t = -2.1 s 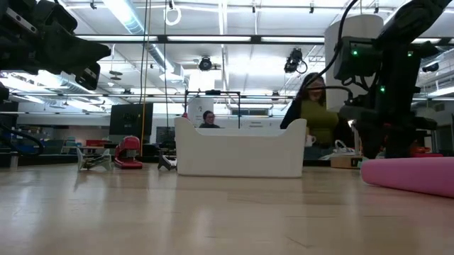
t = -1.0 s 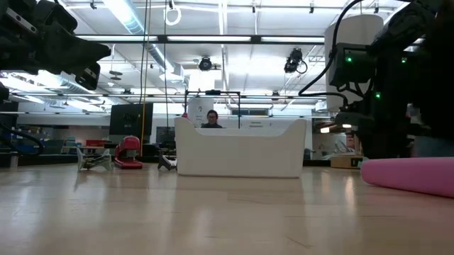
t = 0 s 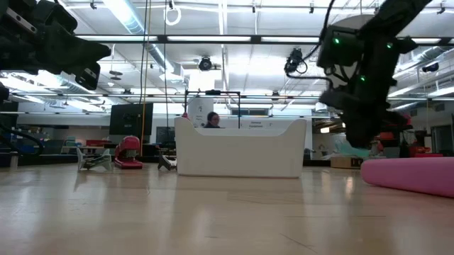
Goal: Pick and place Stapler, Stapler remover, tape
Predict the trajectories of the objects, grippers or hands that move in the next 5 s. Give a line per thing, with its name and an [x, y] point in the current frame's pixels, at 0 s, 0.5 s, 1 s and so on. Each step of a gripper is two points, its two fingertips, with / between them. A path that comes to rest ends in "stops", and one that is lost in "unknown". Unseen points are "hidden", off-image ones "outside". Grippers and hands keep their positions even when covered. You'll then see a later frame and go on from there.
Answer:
teal staple remover: [353, 148] [314, 114] [278, 101] [250, 100] [248, 100] hidden hidden hidden hidden hidden hidden
robot's right gripper: [347, 154]/[350, 155] [303, 109]/[306, 111] [271, 105]/[274, 107] [242, 105]/[245, 108] [242, 104]/[247, 109] [237, 95]/[249, 111] [265, 71]/[271, 90] [303, 49]/[301, 72] [363, 38]/[360, 70] [434, 21]/[370, 46] outside/[404, 40]

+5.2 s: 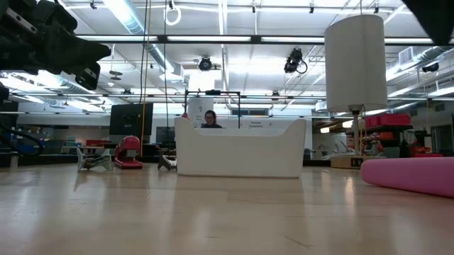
pink stapler: [413, 176] [413, 176] [413, 176] [413, 176] [413, 176] [413, 176] [413, 176] [414, 176] [415, 176] [417, 130] [369, 99]
robot's right gripper: outside/[443, 50] outside outside/[436, 101] outside outside outside outside outside outside outside [402, 60]/[353, 45]

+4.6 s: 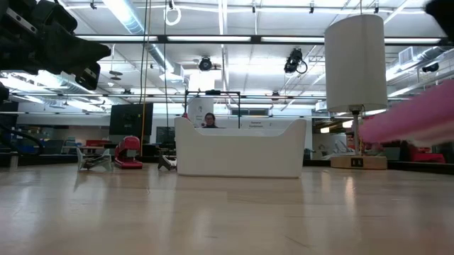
pink stapler: [417, 119] [357, 94] [297, 69] [267, 49] [251, 53] [244, 92] [243, 120] [244, 129] hidden hidden hidden
robot's right gripper: outside [375, 55]/[332, 41] [289, 56]/[273, 51] [246, 24]/[248, 25] [237, 32]/[242, 31] [228, 80]/[232, 76] [226, 109]/[229, 102] [229, 119]/[231, 113] [233, 123]/[236, 116] [235, 121]/[238, 114] [249, 98]/[249, 93]

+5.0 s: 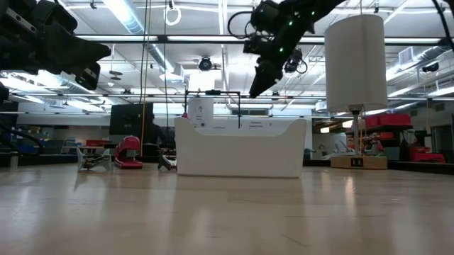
robot's right gripper: [249, 98]/[249, 93] [269, 70]/[263, 68] [314, 67]/[300, 68] [380, 79]/[346, 82] outside/[402, 81] outside outside outside outside outside outside

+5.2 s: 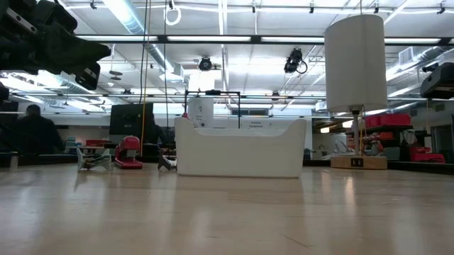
pink tape roll: hidden hidden [433, 74] [366, 80] [299, 85] [261, 99] [242, 119] [235, 127] [234, 130] hidden hidden
robot's right gripper: outside outside [405, 86]/[386, 85] [301, 53]/[294, 54] [273, 74]/[271, 73] [246, 101]/[246, 100] [237, 123]/[238, 122] [235, 129]/[235, 129] [236, 130]/[236, 129] [230, 119]/[231, 119] [200, 48]/[203, 53]

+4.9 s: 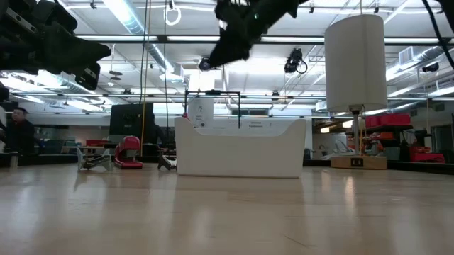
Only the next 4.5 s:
robot's right gripper: [206, 63]/[209, 66] [194, 14]/[196, 18] [241, 5]/[241, 6] [288, 22]/[288, 22] [310, 57]/[310, 57] [328, 72]/[328, 72] [336, 66]/[336, 66] [347, 68]/[346, 69] [356, 72]/[356, 73] [361, 64]/[360, 65]

